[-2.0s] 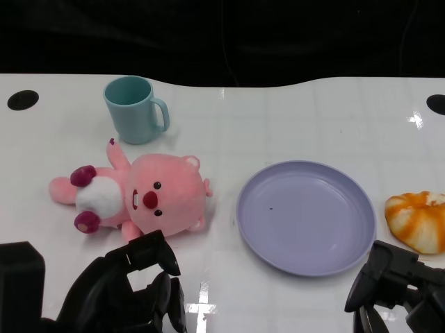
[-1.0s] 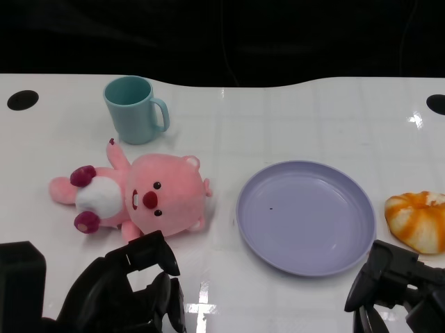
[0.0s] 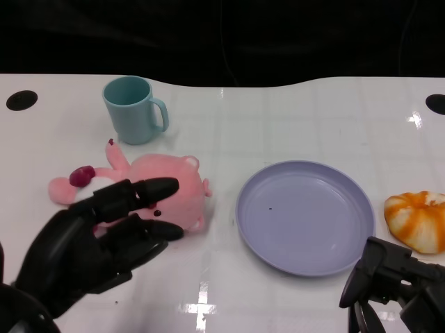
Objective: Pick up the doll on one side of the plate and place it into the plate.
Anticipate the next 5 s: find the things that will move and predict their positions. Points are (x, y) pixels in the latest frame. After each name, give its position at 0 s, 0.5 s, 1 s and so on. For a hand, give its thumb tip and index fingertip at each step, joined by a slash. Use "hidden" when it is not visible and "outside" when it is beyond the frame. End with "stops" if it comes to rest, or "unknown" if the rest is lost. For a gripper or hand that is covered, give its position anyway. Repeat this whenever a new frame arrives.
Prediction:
pink plush doll: (139, 195) (139, 195) (139, 195) (139, 195) (139, 194) (138, 192) (136, 190) (142, 196) (144, 194) (154, 178) (203, 159)
left robot hand: (183, 233)/(179, 185) (157, 230)/(160, 167) (130, 227)/(141, 150) (115, 225)/(128, 144) (116, 225)/(126, 157) (118, 222)/(126, 169) (117, 219)/(124, 175) (122, 222)/(129, 175) (126, 220)/(133, 169) (137, 204)/(145, 149) (183, 184)/(193, 129)

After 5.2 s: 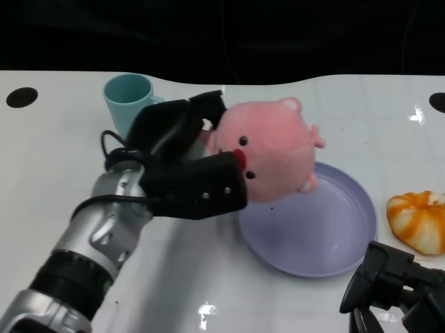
pink plush doll: (231, 152) (286, 169) (299, 187) (302, 197) (305, 208) (306, 212) stops
left robot hand: (209, 177)/(221, 123) (264, 191)/(275, 141) (277, 208)/(286, 153) (274, 207)/(291, 139) (272, 205)/(295, 125) (259, 206)/(280, 128) (238, 209)/(253, 142) (197, 213)/(218, 184) (178, 243)/(197, 236) (178, 266)/(185, 264) (176, 269)/(181, 273)

